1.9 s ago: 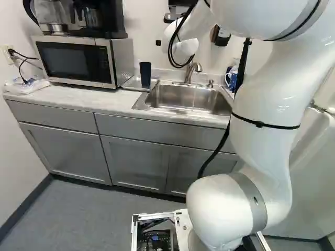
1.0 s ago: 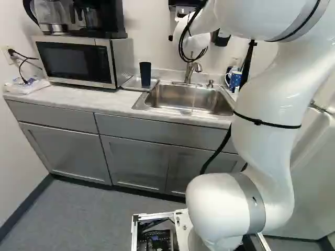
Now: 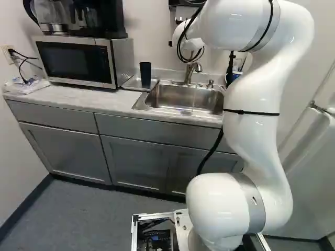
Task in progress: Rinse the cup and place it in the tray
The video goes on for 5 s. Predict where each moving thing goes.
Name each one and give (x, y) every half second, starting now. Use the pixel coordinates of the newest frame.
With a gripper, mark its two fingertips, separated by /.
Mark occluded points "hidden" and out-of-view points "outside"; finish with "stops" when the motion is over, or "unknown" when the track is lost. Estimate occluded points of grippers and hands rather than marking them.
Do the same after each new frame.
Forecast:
robot gripper: (175, 47)/(197, 51) (175, 49)/(196, 53) (175, 50)/(197, 53) (175, 52)/(198, 55) (177, 53)/(200, 55) (178, 54)/(202, 55) (181, 57)/(207, 58) (183, 67)/(209, 69) (185, 78)/(210, 80) (185, 83)/(211, 85) (185, 85)/(211, 86)

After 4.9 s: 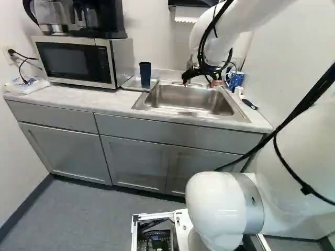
robot gripper: (185, 85)/(211, 86) (185, 85)/(211, 86) (185, 85)/(211, 86) (185, 85)/(211, 86) (185, 85)/(211, 86) (185, 86)/(211, 87) (185, 86)/(211, 87) (185, 86)/(211, 88) (185, 86)/(211, 88) (184, 88)/(210, 91) (182, 90)/(208, 95)

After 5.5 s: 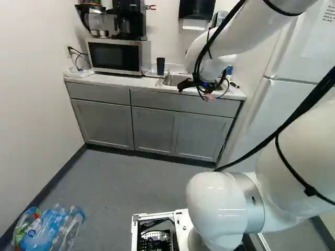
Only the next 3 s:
robot gripper: (181, 93)/(206, 99) (179, 98)/(204, 109) (178, 104)/(202, 119) (176, 109)/(200, 129) (175, 113)/(198, 136) (174, 114)/(198, 140) (174, 115)/(197, 142)

